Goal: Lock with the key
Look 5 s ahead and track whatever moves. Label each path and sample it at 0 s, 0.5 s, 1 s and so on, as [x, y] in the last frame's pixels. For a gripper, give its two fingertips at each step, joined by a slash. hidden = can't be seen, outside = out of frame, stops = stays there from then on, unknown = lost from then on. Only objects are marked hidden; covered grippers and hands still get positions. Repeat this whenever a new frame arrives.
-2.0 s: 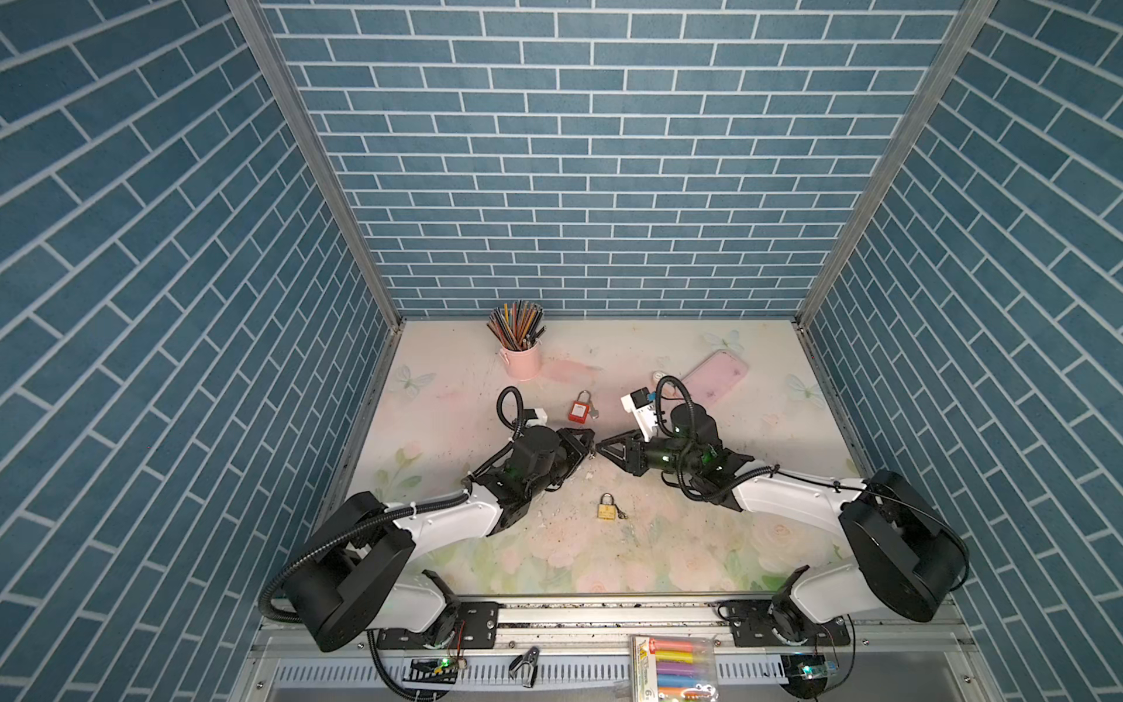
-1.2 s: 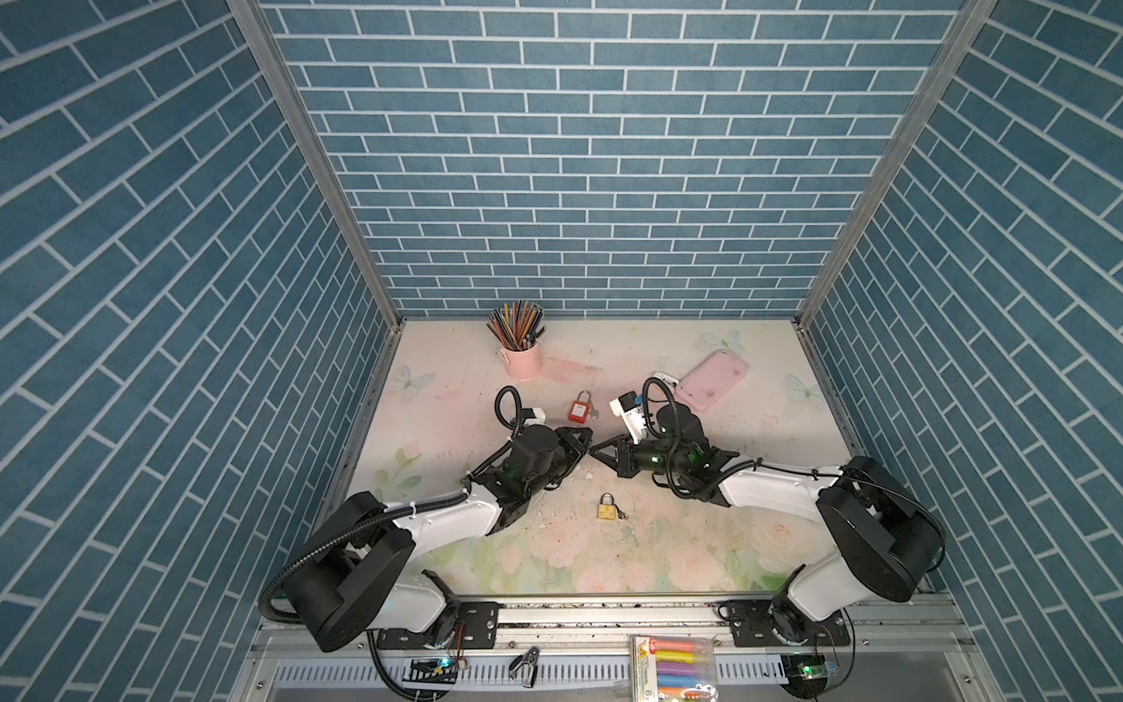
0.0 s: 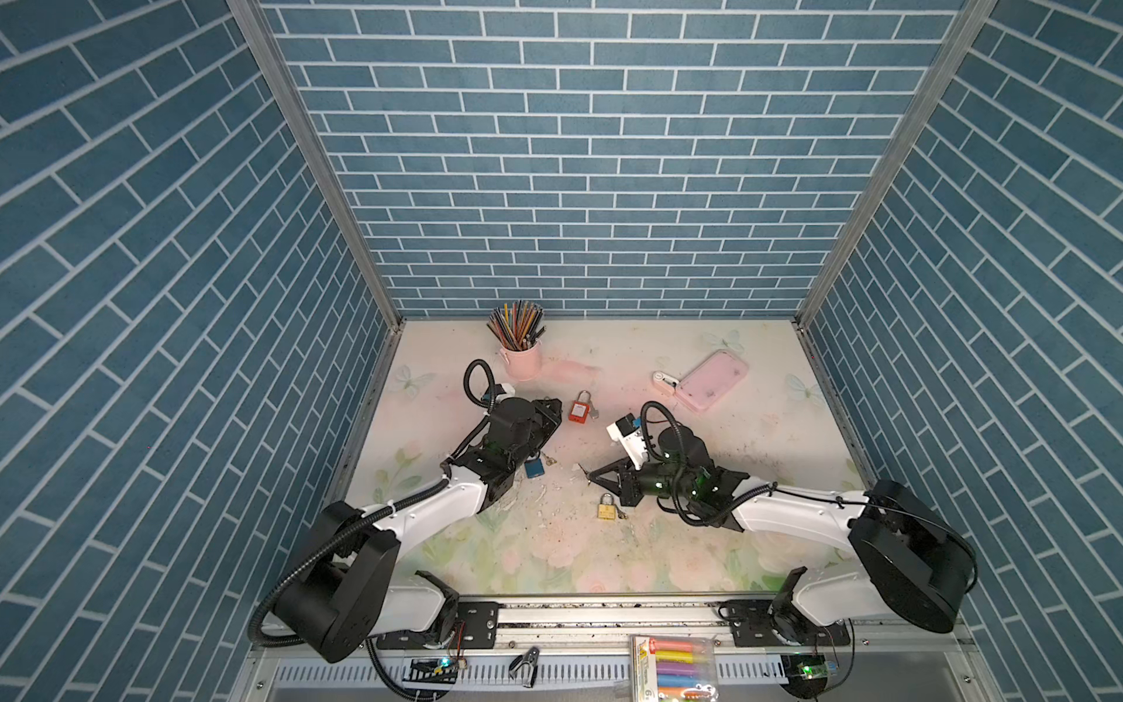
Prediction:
silver keys: [584, 472] [586, 469] [584, 474] [583, 473] [583, 472] [583, 472] [583, 472] [583, 478] [567, 490] [560, 511] [557, 516]
robot's left gripper: [550, 412]/[558, 402] [536, 471]/[548, 464] [522, 514]/[536, 509] [536, 513]/[550, 510] [541, 519]/[555, 515] [537, 514]/[551, 511] [535, 515]/[552, 511] [527, 515]/[548, 511] [483, 444]/[515, 437] [477, 430]/[512, 417] [479, 438]/[511, 423]
robot's right gripper: [591, 476]/[591, 475] [595, 474]/[595, 474] [592, 480]/[593, 480] [589, 477]/[589, 477] [589, 477]/[589, 477] [589, 477]/[589, 477] [589, 477]/[589, 477] [589, 479]/[589, 479] [574, 493]/[574, 493] [564, 516]/[565, 516] [560, 517]/[561, 517]

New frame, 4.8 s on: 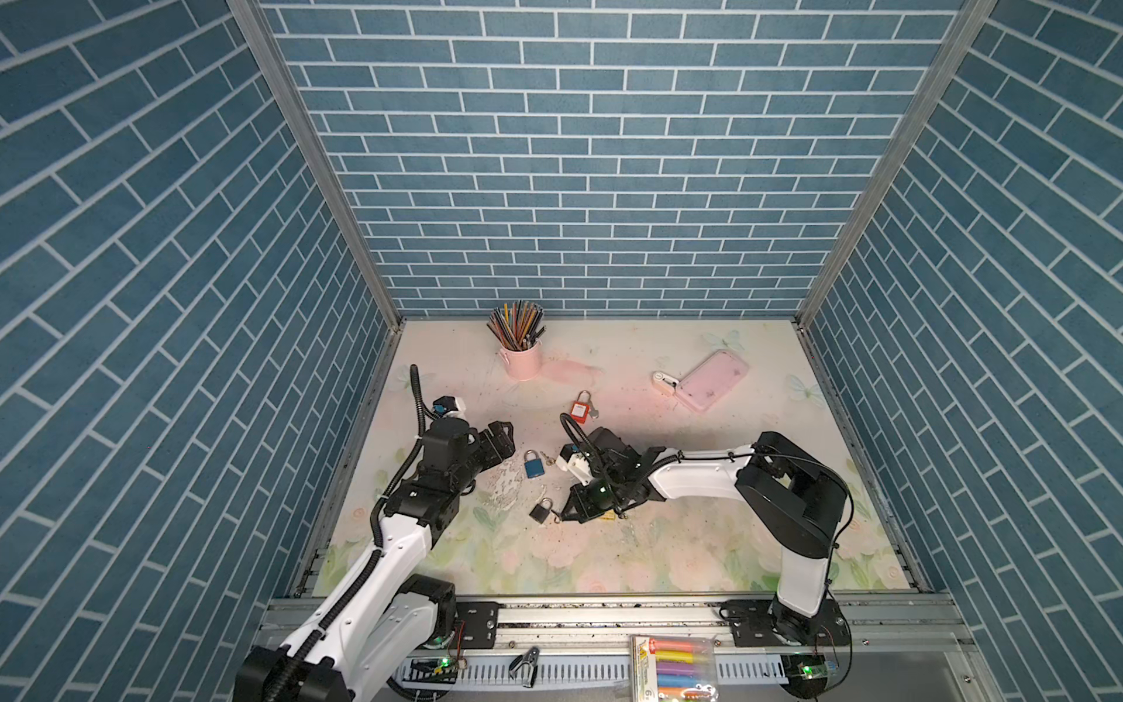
robot's left gripper: [477, 441]/[510, 426] [481, 437]/[512, 422] [478, 435]/[511, 421] [461, 421]/[493, 402] [539, 431]/[577, 429] [564, 454]/[602, 457] [563, 454]/[601, 455] [561, 455]/[599, 457] [574, 448]/[614, 451] [643, 462]/[680, 460] [651, 479]/[682, 475]
robot's right gripper: [562, 517]/[562, 517] [559, 519]/[562, 518] [553, 518]/[563, 514] [616, 452]/[632, 449] [679, 455]/[704, 460] [675, 454]/[698, 459] [667, 460]/[687, 465] [654, 475]/[672, 478] [678, 448]/[698, 454] [733, 451]/[758, 467] [738, 451]/[763, 467]

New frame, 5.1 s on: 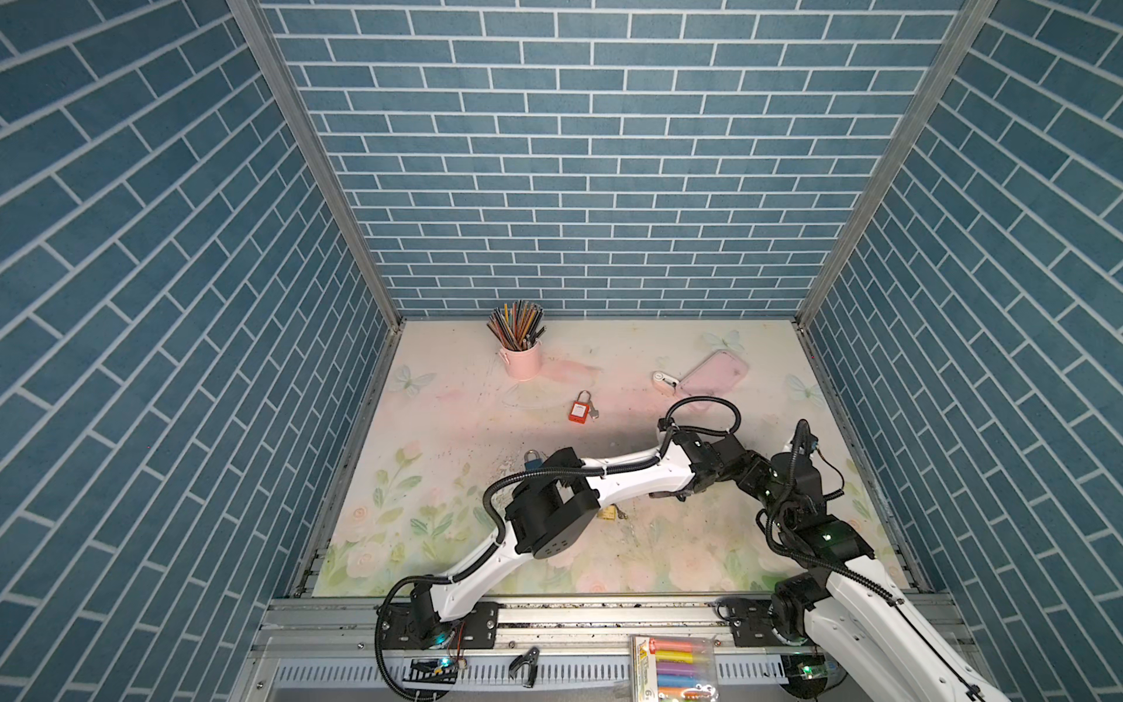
robot's left gripper: [650, 478]/[678, 475] [649, 476]/[673, 473] [656, 472]/[670, 471] [654, 470]/[663, 471] [605, 416]/[613, 418] [624, 433]/[630, 442] [646, 469]/[649, 479] stops
robot's right gripper: [738, 451]/[763, 467] [737, 452]/[762, 467] [738, 451]/[762, 467] [738, 436]/[762, 451] [722, 417]/[744, 425] [685, 442]/[696, 444] [677, 455]/[684, 458] [666, 477]/[674, 481] [662, 471]/[667, 475] stops

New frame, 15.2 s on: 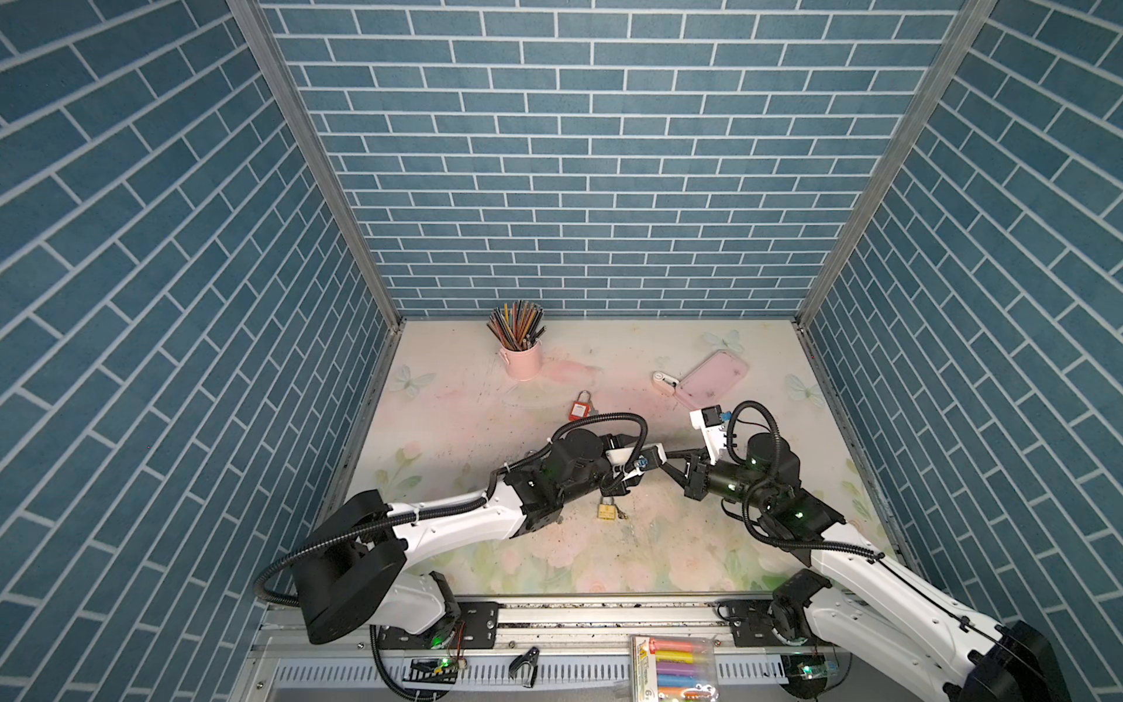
robot's left gripper: [640, 436]/[648, 459] [633, 426]/[642, 452] [634, 436]/[641, 464] [640, 438]/[646, 466] [643, 448]/[646, 466] [645, 452]/[647, 463] [646, 458]/[647, 464] [641, 456]/[642, 462] [626, 472]/[626, 479] [622, 482]/[621, 488] [622, 482]/[622, 489]
robot's right gripper: [655, 458]/[655, 458] [661, 463]/[661, 463] [667, 462]/[667, 462] [663, 463]/[664, 463] [663, 465]/[663, 464] [662, 461]/[662, 461] [661, 459]/[661, 459] [664, 458]/[669, 458] [672, 466]/[675, 462] [646, 493]/[648, 483] [641, 499]/[643, 490]

